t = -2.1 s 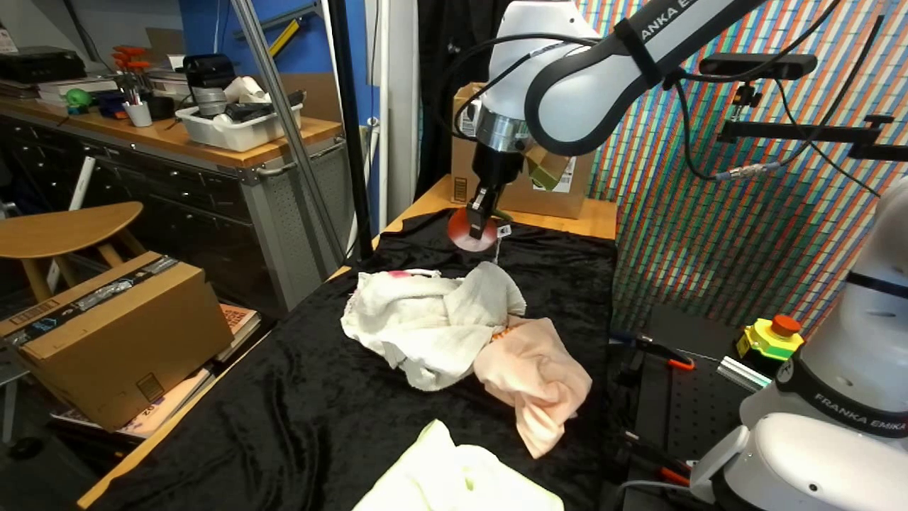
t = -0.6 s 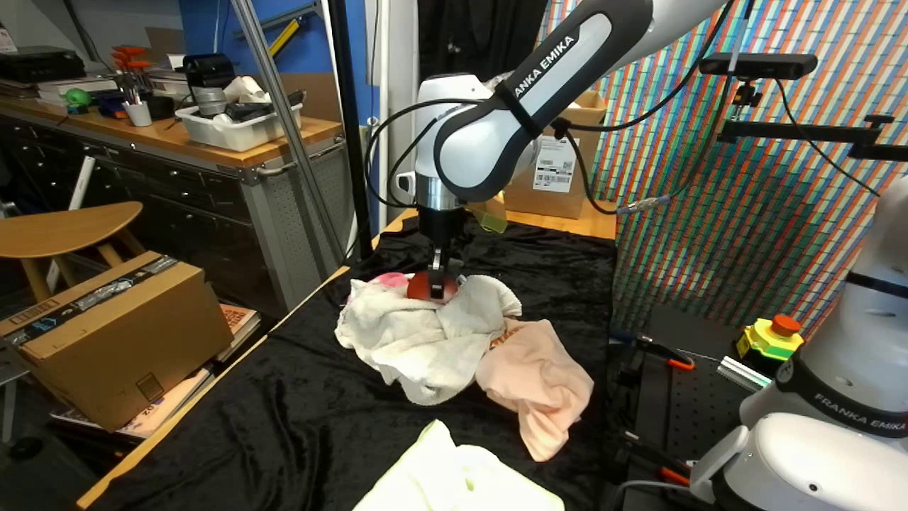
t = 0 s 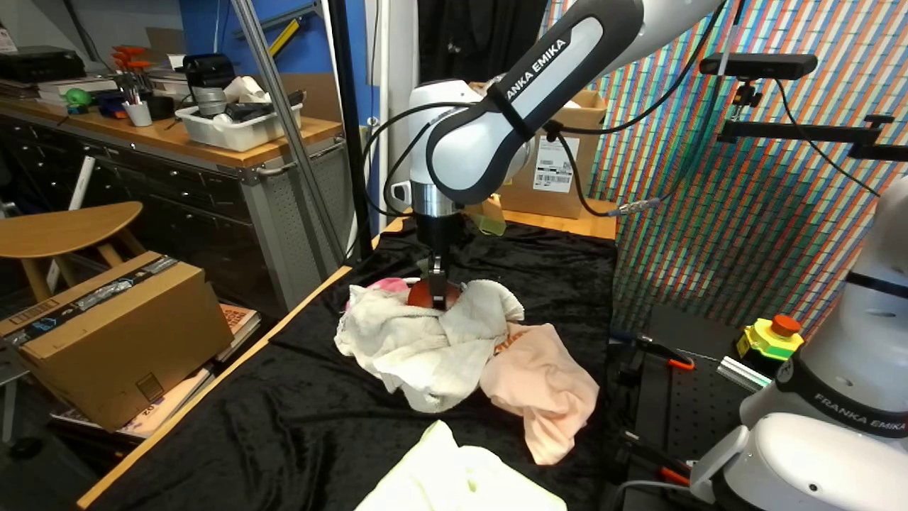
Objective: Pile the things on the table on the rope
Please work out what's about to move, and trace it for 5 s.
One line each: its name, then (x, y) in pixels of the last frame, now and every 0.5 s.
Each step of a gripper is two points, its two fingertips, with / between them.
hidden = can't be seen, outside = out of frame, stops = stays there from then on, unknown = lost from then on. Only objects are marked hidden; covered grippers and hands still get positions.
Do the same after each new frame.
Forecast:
gripper: (440, 295)/(439, 308) (435, 274)/(432, 299) (425, 256)/(423, 283) (406, 263)/(405, 296) (398, 311)/(400, 354) (441, 360)/(450, 408) (456, 412)/(464, 466) (452, 451)/outside (457, 470)/outside (463, 482)/outside (454, 497)/outside

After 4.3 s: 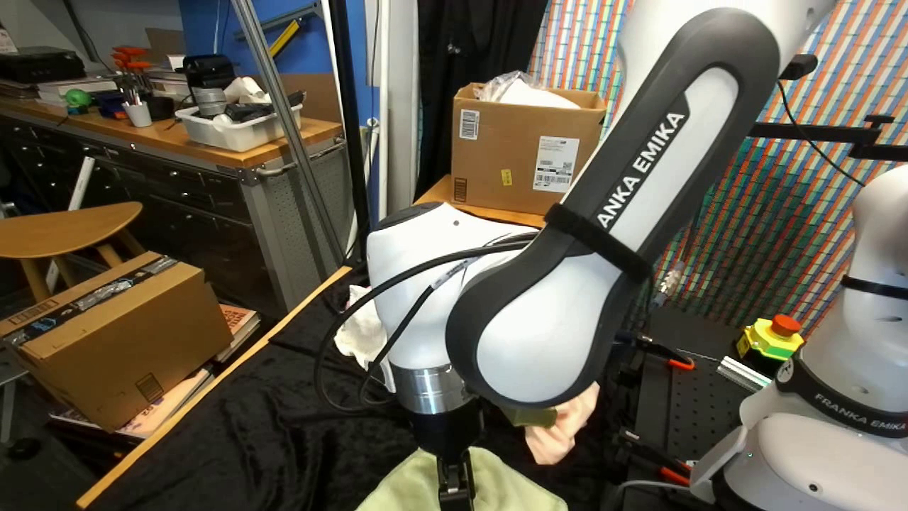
pale green cloth: (457, 483) (458, 484) (459, 485) (456, 476) (445, 446) (434, 416) (441, 355) (447, 304) (446, 316) stops
gripper: (461, 476)/outside (458, 487)/outside (456, 510)/outside outside (436, 453)/(436, 457) (441, 353)/(440, 356) (457, 259)/(456, 260) (461, 206)/(458, 206) (472, 182)/(461, 181) (490, 232)/(458, 239) (529, 294)/(498, 321)

